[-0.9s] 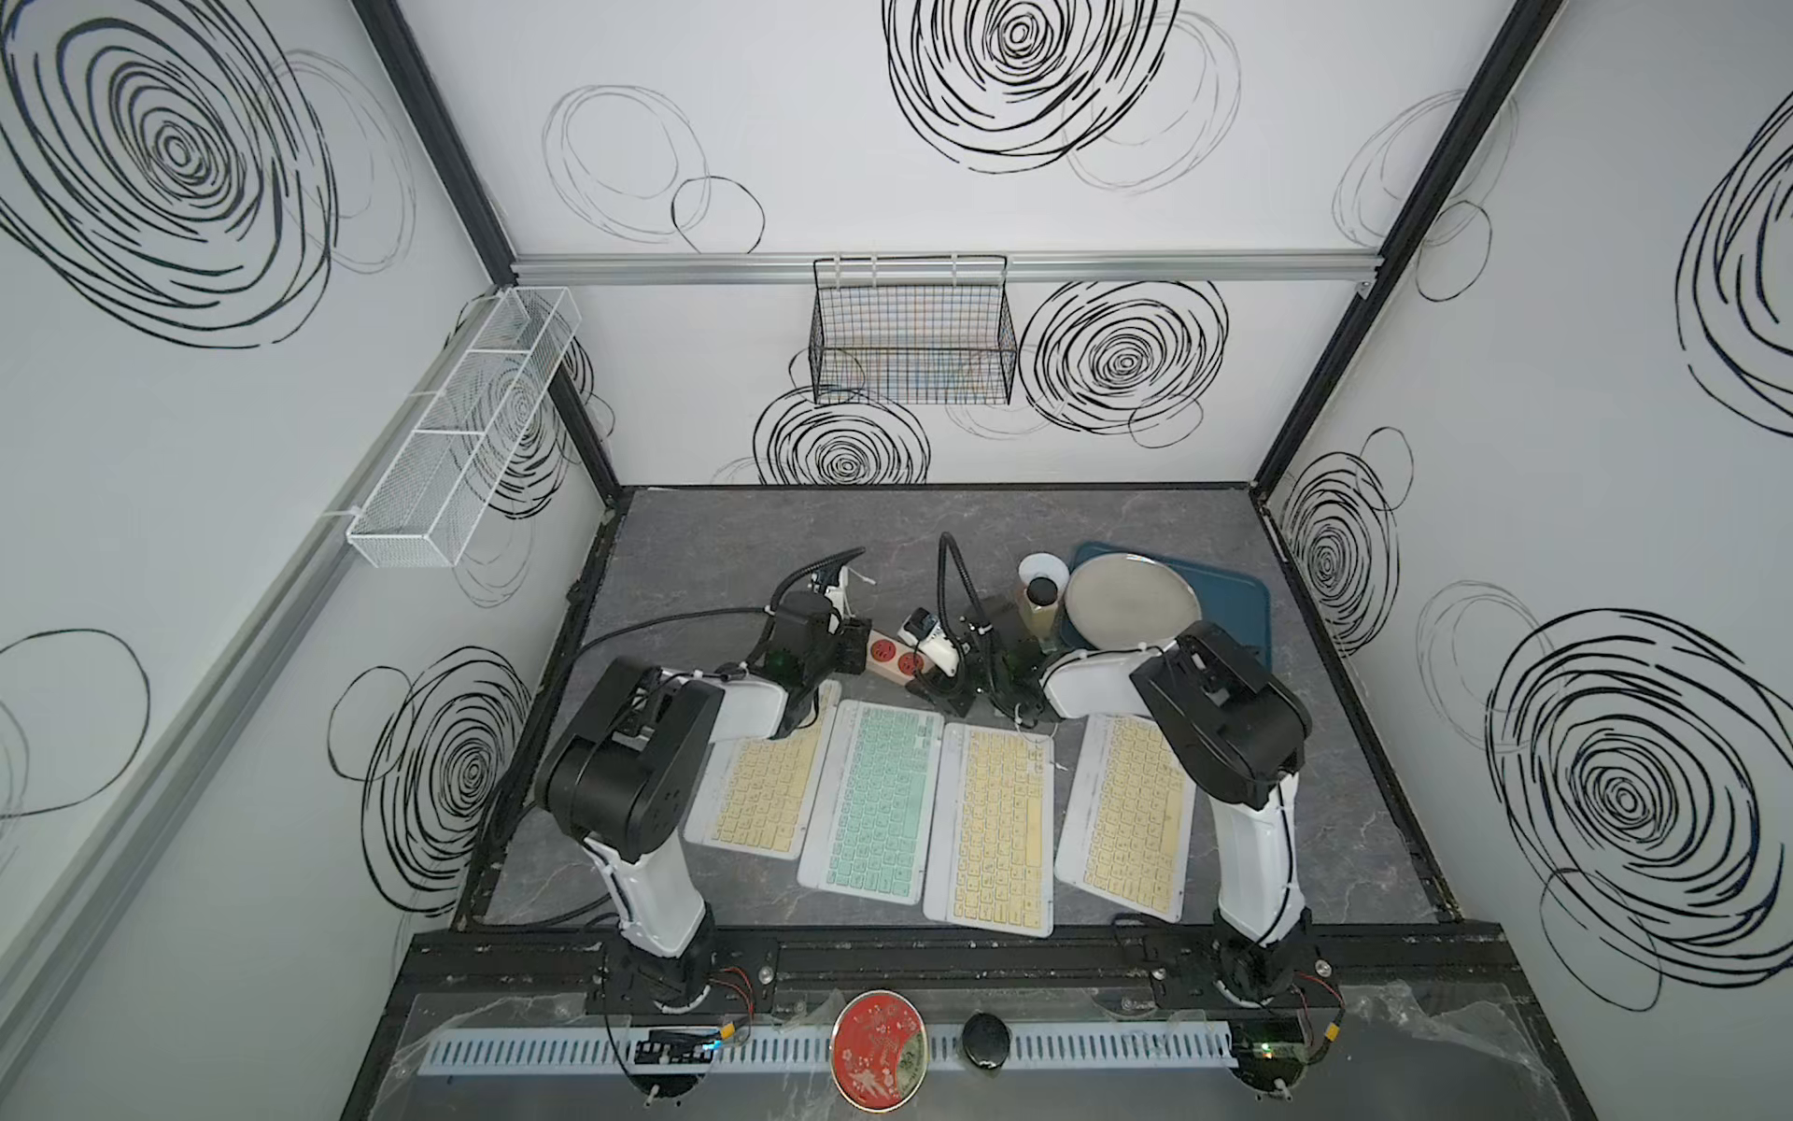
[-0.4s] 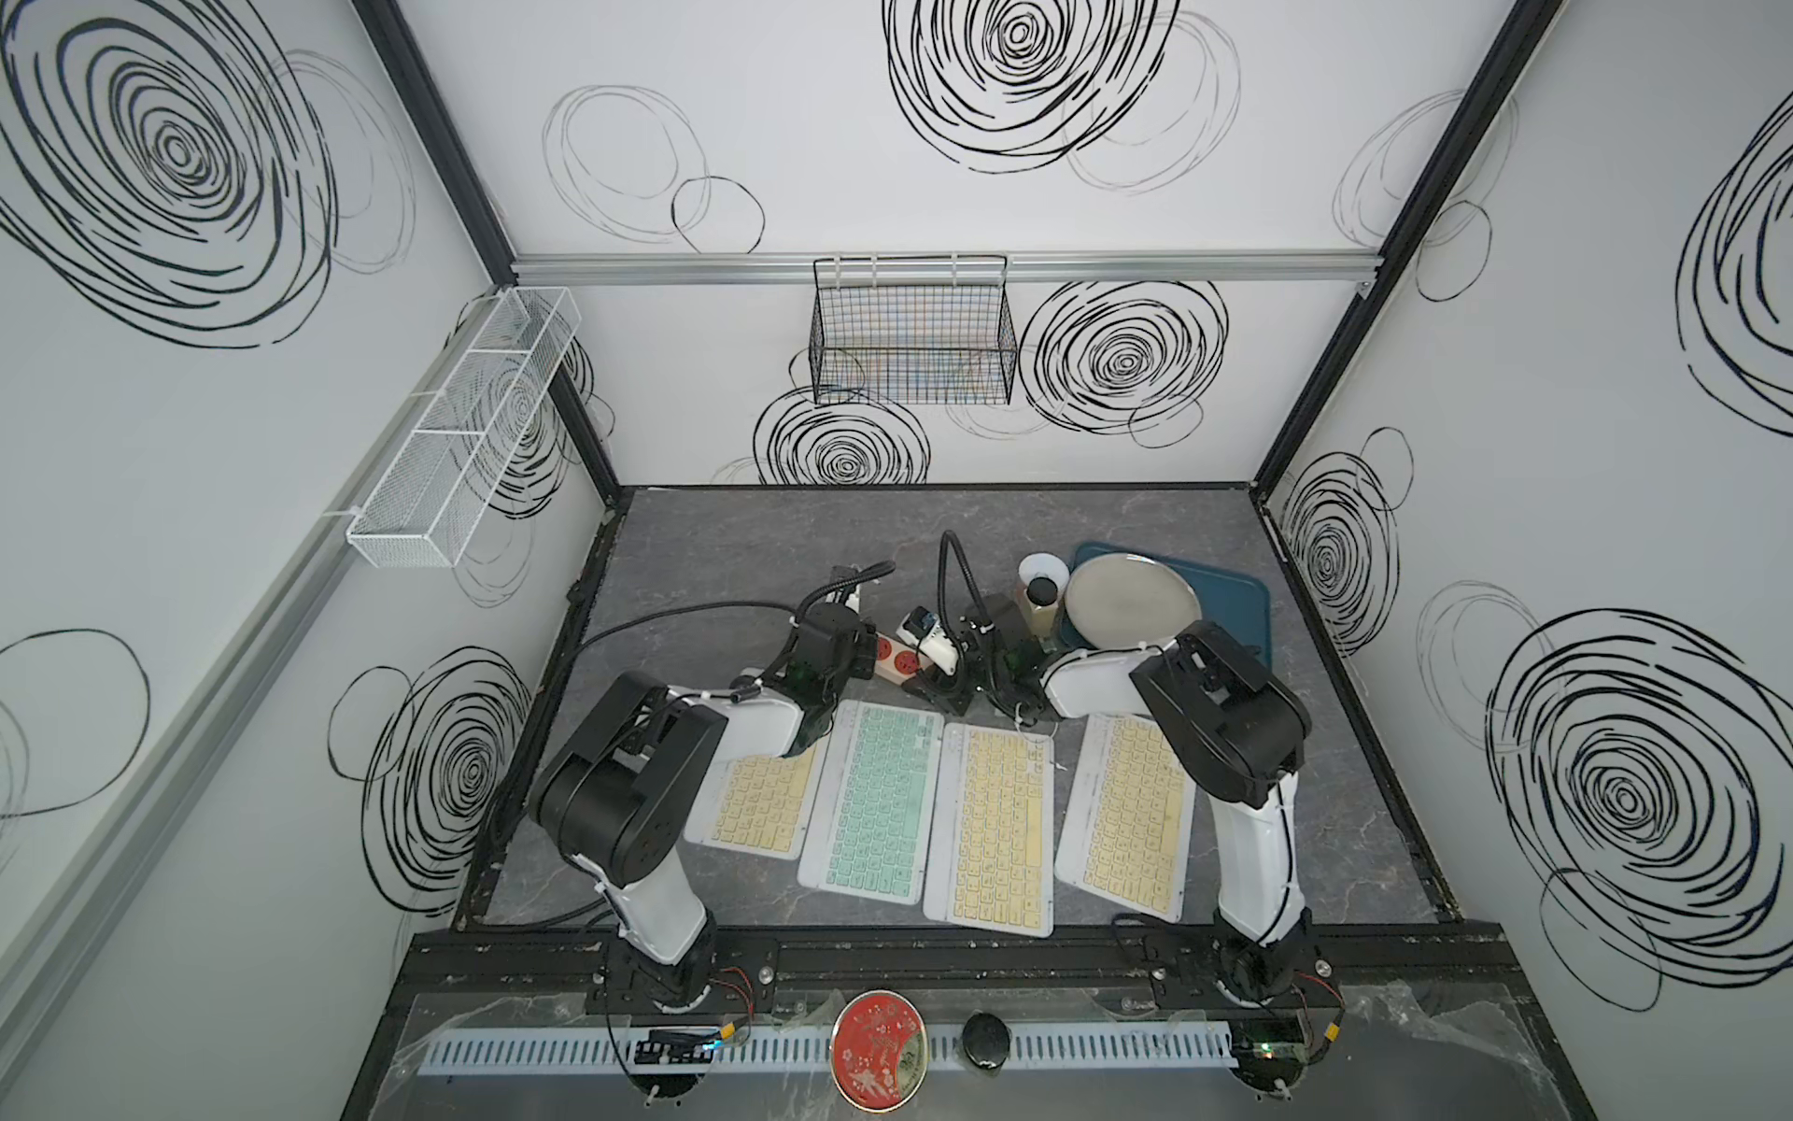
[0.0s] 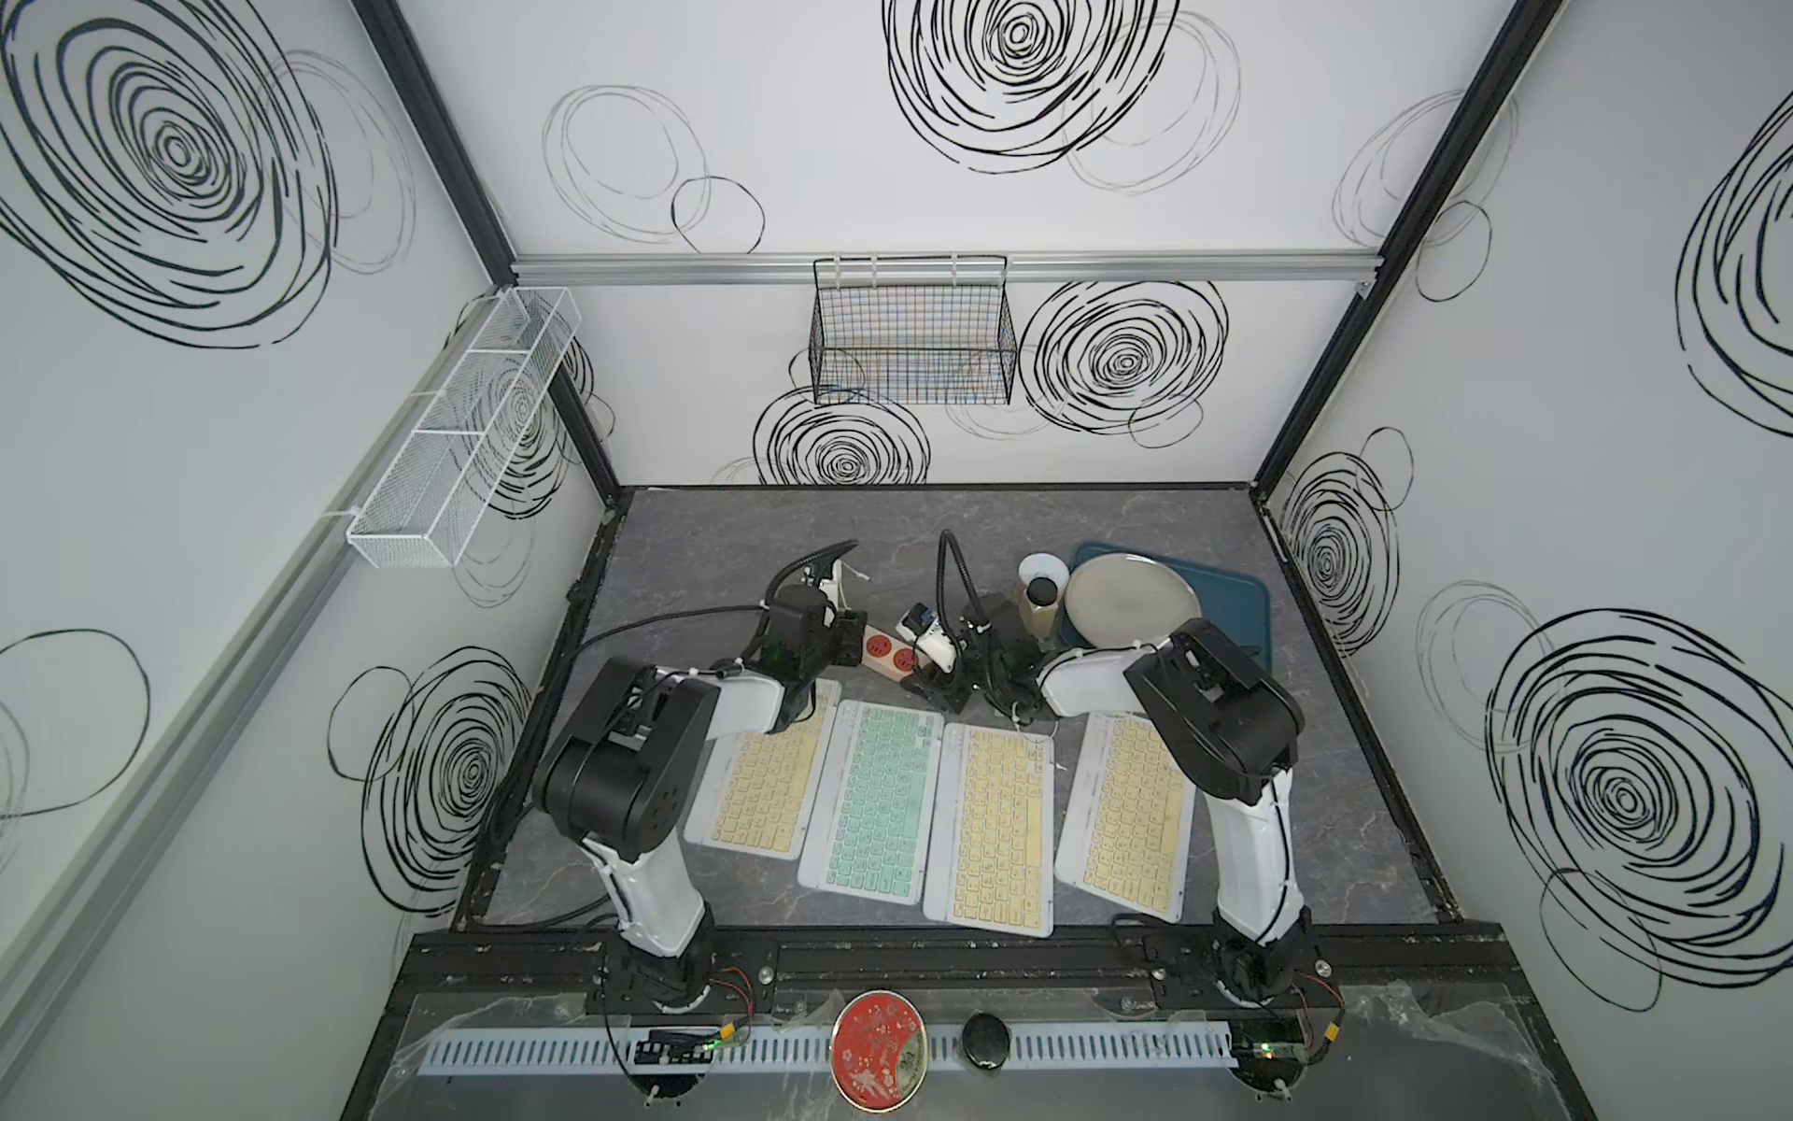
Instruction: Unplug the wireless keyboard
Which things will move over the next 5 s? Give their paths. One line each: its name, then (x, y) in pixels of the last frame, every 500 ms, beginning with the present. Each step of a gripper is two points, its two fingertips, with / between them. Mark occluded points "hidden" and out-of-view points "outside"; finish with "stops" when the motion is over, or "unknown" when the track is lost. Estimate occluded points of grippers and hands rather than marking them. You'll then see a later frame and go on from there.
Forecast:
robot's left gripper: (839, 612)/(866, 615) (841, 611)/(870, 616) (844, 596)/(871, 595) (829, 587)/(859, 587) (759, 629)/(788, 623) stops
robot's right gripper: (907, 683)/(922, 660) (904, 685)/(918, 661) (905, 680)/(920, 658) (905, 678)/(922, 657) (904, 684)/(934, 652) (911, 680)/(946, 644) (912, 675)/(947, 640) (916, 676)/(952, 642) stops

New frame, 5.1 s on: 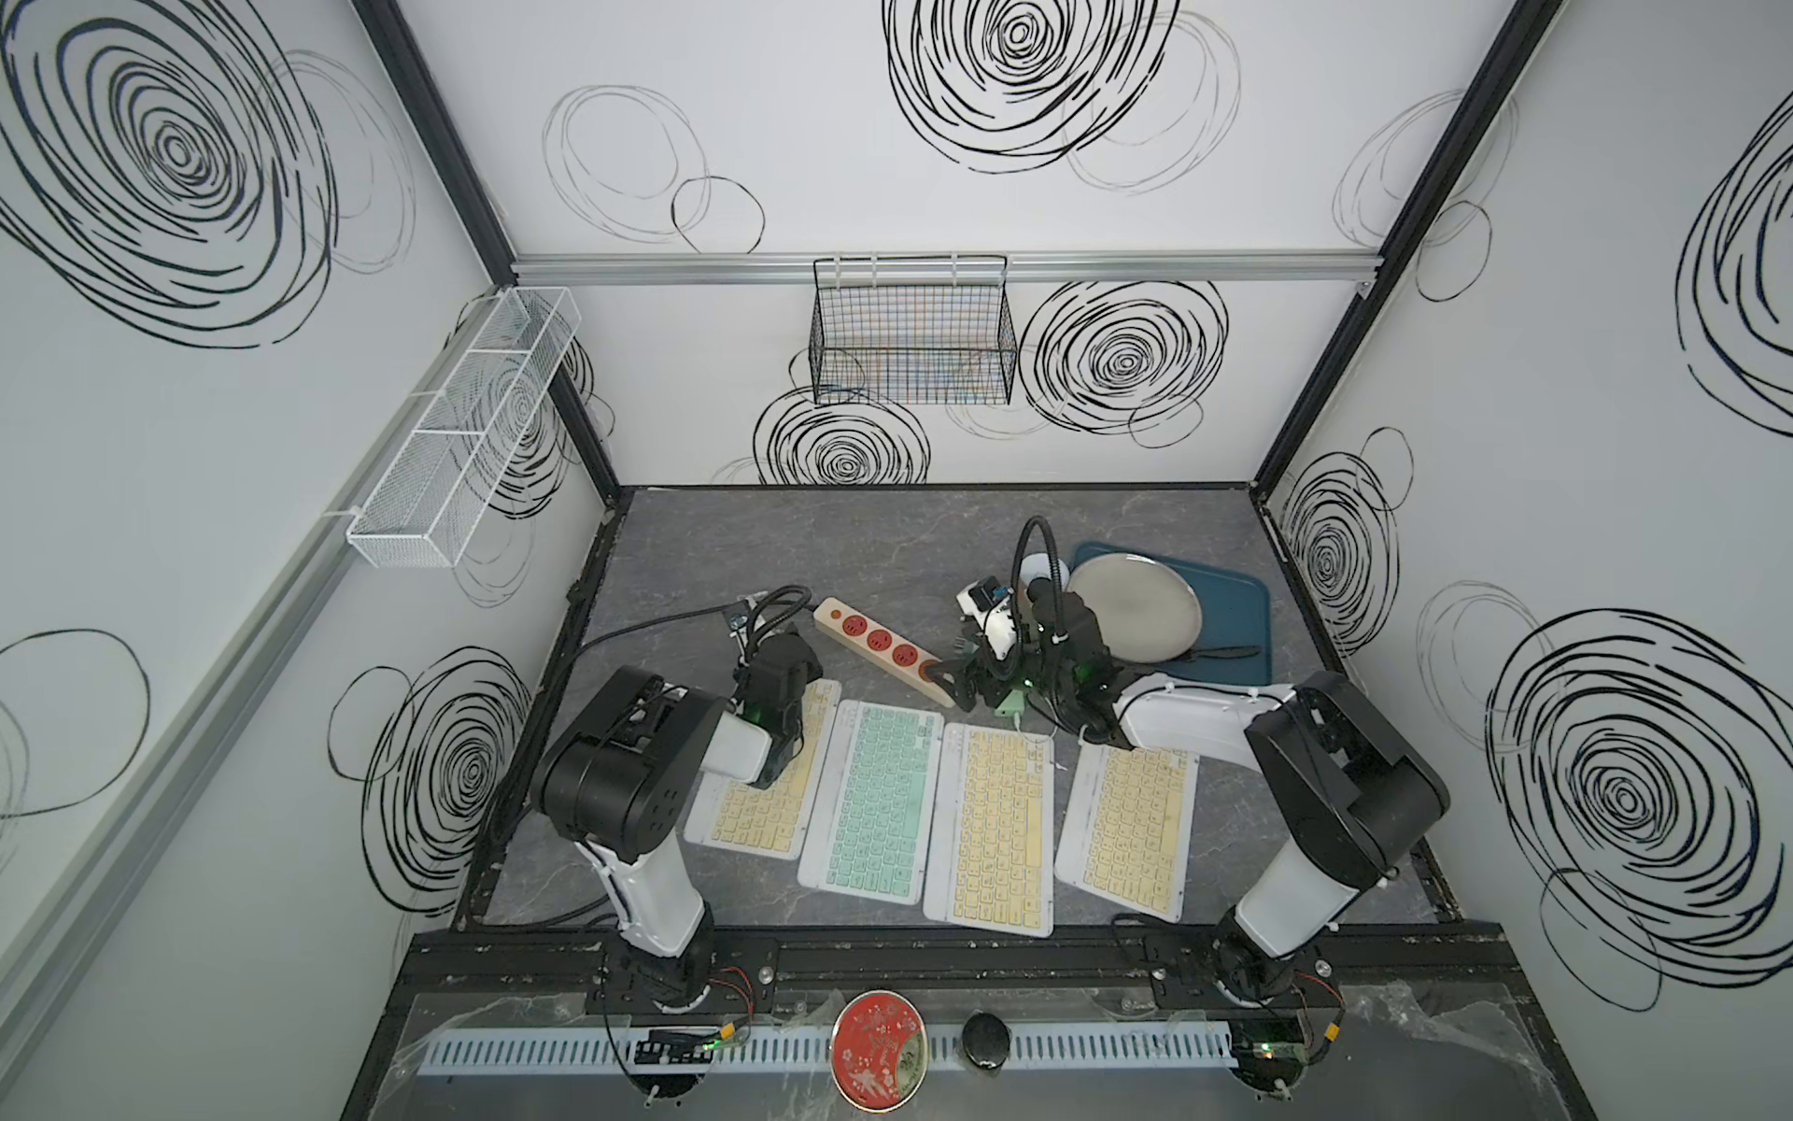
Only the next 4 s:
robot's left gripper: (766, 640)/(792, 627) (765, 654)/(798, 635) (758, 624)/(802, 604) (680, 580)/(749, 548) (611, 681)/(684, 645) (607, 674)/(679, 639) (642, 664)/(714, 640) (662, 645)/(734, 628) (671, 642)/(744, 629)
robot's right gripper: (927, 670)/(963, 634) (928, 672)/(964, 636) (930, 665)/(967, 628) (1000, 579)/(1056, 559) (1256, 598)/(1320, 642) (1230, 639)/(1298, 676) (1187, 638)/(1255, 658) (1170, 637)/(1239, 651) (1171, 637)/(1239, 650)

